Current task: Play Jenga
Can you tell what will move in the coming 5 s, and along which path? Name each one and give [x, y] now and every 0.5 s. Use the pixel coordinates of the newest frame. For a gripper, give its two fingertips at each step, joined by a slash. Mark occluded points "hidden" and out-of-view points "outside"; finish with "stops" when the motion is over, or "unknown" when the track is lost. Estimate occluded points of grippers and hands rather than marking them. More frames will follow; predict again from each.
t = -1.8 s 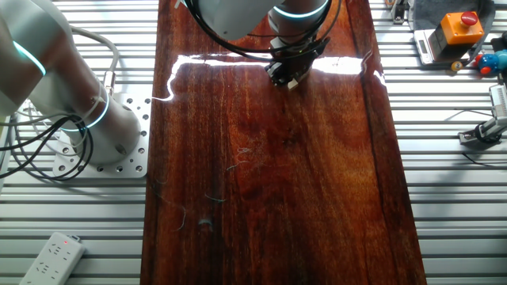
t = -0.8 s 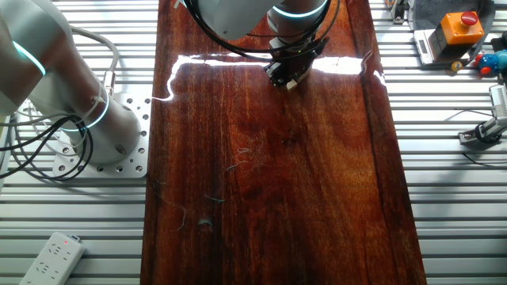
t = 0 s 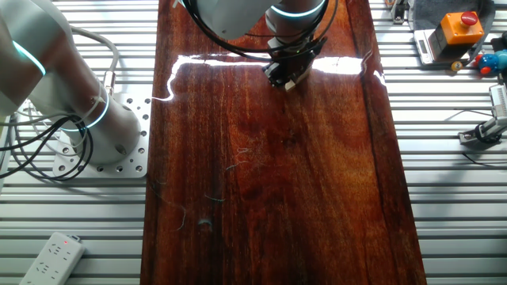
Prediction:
wooden Jenga block: [283, 77] [282, 78] [282, 78] [282, 78] [281, 80] [280, 82] [279, 85] [280, 88] stops
gripper: [284, 85]/[291, 81] [283, 86]/[291, 81] [283, 86]/[290, 82] [283, 87]/[290, 82] [282, 88]/[289, 84] [281, 90]/[289, 85] [280, 94]/[287, 89] [281, 96]/[288, 91] stops

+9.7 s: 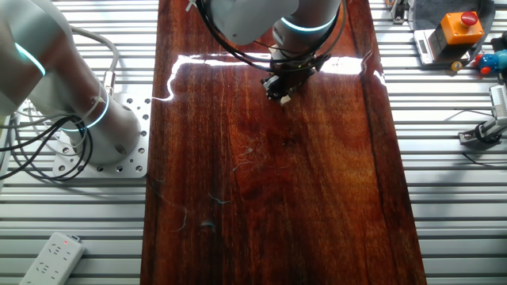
wooden Jenga block: [279, 90] [279, 90] [279, 91] [281, 95] [284, 99] [285, 101] stops
gripper: [279, 99]/[287, 96] [279, 99]/[287, 96] [280, 101]/[288, 97] [282, 106]/[290, 102] [284, 107]/[291, 103] [285, 109]/[292, 105] [286, 109]/[293, 105] [287, 110]/[294, 106] [286, 111]/[296, 105] [281, 112]/[301, 102] [290, 109]/[300, 104]

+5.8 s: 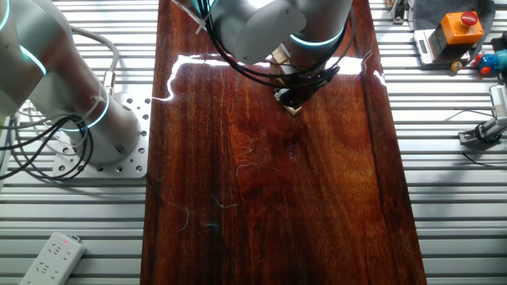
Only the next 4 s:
gripper: [296, 106]/[296, 106] [304, 103]/[304, 103] [319, 97]/[319, 97] [329, 94]/[329, 94] stops

